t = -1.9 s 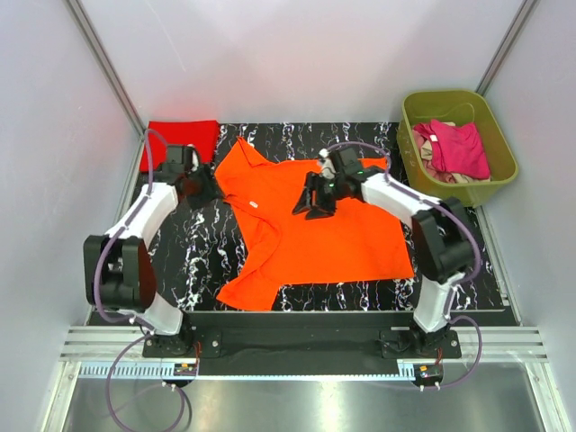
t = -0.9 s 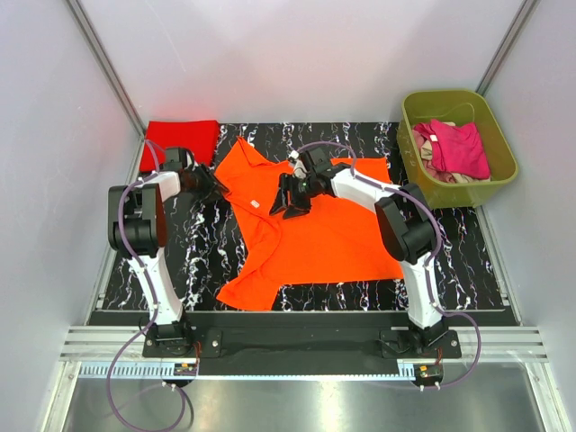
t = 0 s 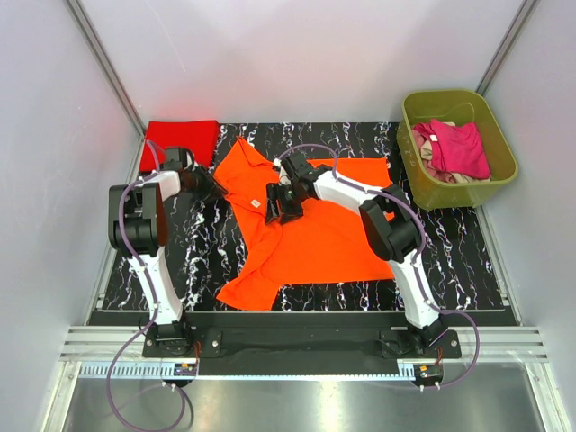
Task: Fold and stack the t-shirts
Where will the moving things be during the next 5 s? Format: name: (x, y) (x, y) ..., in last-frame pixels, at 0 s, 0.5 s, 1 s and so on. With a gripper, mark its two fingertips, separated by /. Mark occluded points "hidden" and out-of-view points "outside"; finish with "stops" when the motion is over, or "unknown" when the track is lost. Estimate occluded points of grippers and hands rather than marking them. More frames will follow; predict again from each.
orange t-shirt: (307, 224) (307, 224) (305, 223) (296, 222) (290, 223) (289, 223) (289, 223) (289, 223) (287, 223) stops
robot's left gripper: (224, 196)/(227, 192) (225, 192)/(225, 192) (221, 181)/(221, 181) (203, 182)/(203, 181) (182, 183)/(188, 179) (200, 191)/(209, 187) (223, 241)/(229, 238) (223, 258)/(224, 258) (203, 261)/(204, 260) (189, 263)/(189, 262) (174, 232)/(179, 229)
robot's right gripper: (266, 223)/(281, 222) (267, 221)/(281, 219) (267, 220)/(268, 220) (224, 223)/(225, 223) (201, 248)/(210, 250) (251, 223)/(265, 227) (326, 229)/(327, 230) (337, 202)/(337, 202) (344, 169)/(344, 169) (361, 162)/(361, 162) (355, 159)/(358, 159)

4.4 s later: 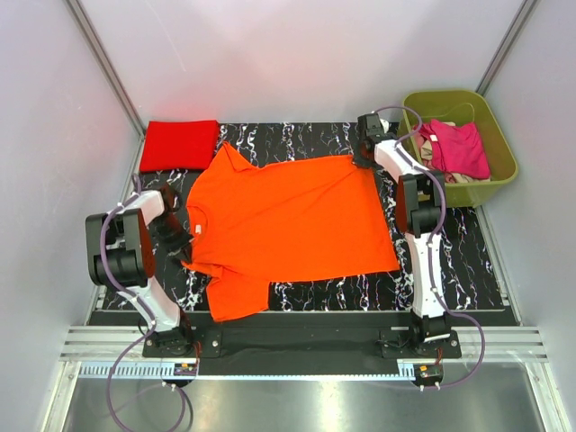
orange t-shirt: (284, 225) (283, 224) (282, 223) (282, 223) (282, 223) (282, 223) (282, 222) (282, 221) (283, 212) stops
robot's left gripper: (190, 264)/(190, 263) (175, 238)/(180, 235) (211, 194)/(217, 190) (231, 172)/(237, 167) (237, 169)/(241, 165) (256, 130)/(260, 126) (231, 154)/(246, 146) (235, 173)/(242, 168) (248, 152)/(254, 146) (234, 160)/(249, 148) (205, 279)/(224, 268)
robot's right gripper: (360, 164)/(360, 164) (355, 158)/(357, 158) (354, 171)/(361, 173) (357, 194)/(363, 196) (357, 194)/(363, 196) (357, 196)/(363, 199) (357, 193)/(364, 195) (354, 164)/(355, 165) (361, 168)/(362, 169) (366, 188)/(382, 195) (362, 230)/(380, 238)

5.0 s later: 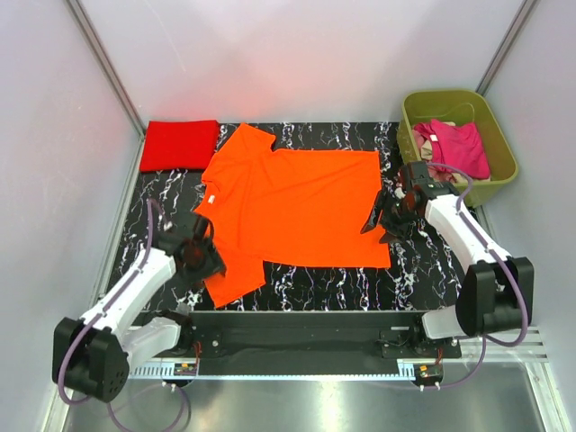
orange t-shirt: (283, 212) (283, 212) (283, 212) (283, 211) (286, 216) (291, 213) (293, 199) (293, 196) stops
robot's left gripper: (204, 286)/(223, 275) (214, 305)/(225, 295) (219, 293)/(219, 293) (217, 284)/(217, 284) (214, 293)/(214, 293) (218, 261)/(218, 261) (230, 199)/(230, 199) (220, 194)/(220, 194) (218, 193)/(218, 193) (219, 190)/(219, 190) (219, 186)/(219, 186)
robot's right gripper: (362, 231)/(379, 240) (361, 244)/(379, 255) (381, 257)/(393, 272) (384, 265)/(386, 267) (391, 274)/(391, 274) (396, 258)/(397, 258) (395, 235)/(395, 235) (395, 233)/(395, 233) (392, 227)/(392, 227) (391, 220)/(391, 220) (392, 218)/(392, 218)

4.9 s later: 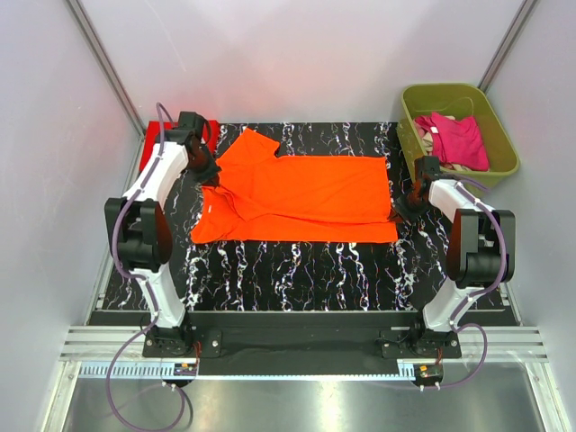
orange t-shirt: (293, 194) (293, 194) (293, 194) (293, 194) (293, 194) (293, 196) (291, 206) (288, 226) (287, 232) stops
robot's left gripper: (218, 186)/(218, 186) (216, 184)/(221, 182) (190, 217)/(212, 207) (193, 249)/(211, 233) (195, 252)/(210, 235) (201, 247)/(208, 238) (197, 243)/(197, 243) (185, 277)/(186, 275) (170, 275)/(183, 256) (215, 242)/(228, 231) (217, 248)/(230, 237)
robot's right gripper: (392, 218)/(392, 218) (390, 218)/(394, 222) (383, 217)/(399, 232) (380, 221)/(398, 233) (375, 234)/(390, 249) (380, 233)/(390, 245) (389, 244)/(389, 244) (392, 273)/(393, 274) (382, 244)/(400, 257) (283, 241)/(299, 241) (286, 242)/(302, 243)

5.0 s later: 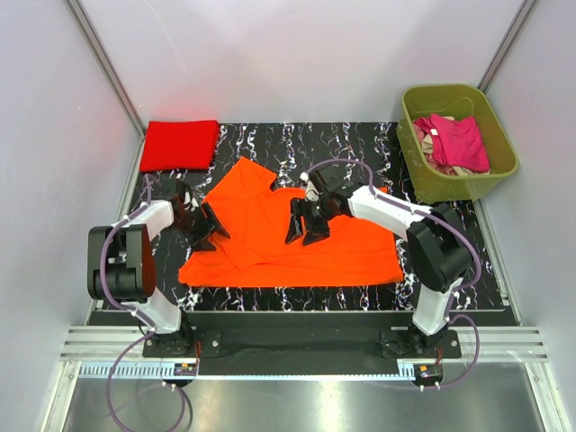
robot's left gripper: (217, 249)/(230, 237) (221, 247)/(232, 237) (221, 249)/(232, 240) (224, 248)/(234, 239) (249, 205)/(261, 196) (215, 234)/(226, 226) (212, 234)/(221, 224) (216, 231)/(224, 222) (220, 229)/(225, 223) (222, 228)/(225, 224) (220, 222)/(220, 222)
robot's right gripper: (287, 242)/(303, 243) (289, 243)/(305, 244) (293, 244)/(309, 246) (295, 245)/(310, 247) (296, 245)/(312, 248) (284, 240)/(298, 241) (240, 252)/(250, 250) (236, 257)/(247, 252) (238, 262)/(252, 261) (235, 254)/(251, 257) (237, 254)/(246, 261)

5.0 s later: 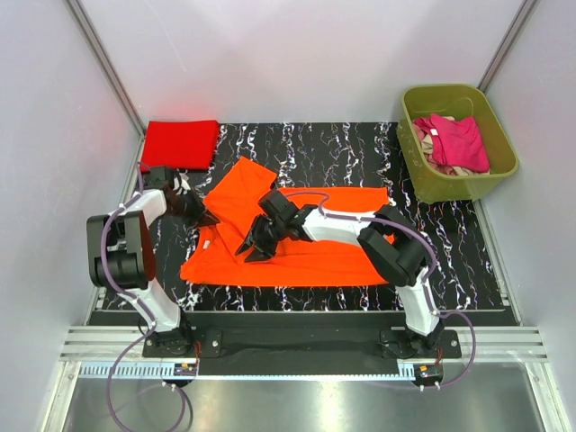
robot's left gripper: (220, 222)/(220, 222) (219, 224)/(219, 224) (218, 225)/(218, 225) (218, 227)/(218, 227) (218, 228)/(218, 228) (218, 228)/(218, 228) (220, 228)/(220, 228) (229, 217)/(229, 217) (227, 219)/(236, 210) (229, 219)/(236, 214) (223, 177)/(233, 170)
robot's right gripper: (237, 254)/(246, 261) (236, 259)/(245, 266) (233, 262)/(243, 262) (231, 255)/(238, 252) (237, 266)/(242, 263) (241, 263)/(241, 263) (246, 255)/(246, 255) (260, 242)/(260, 242) (274, 228)/(281, 226) (286, 219)/(295, 216) (340, 188)/(357, 193)

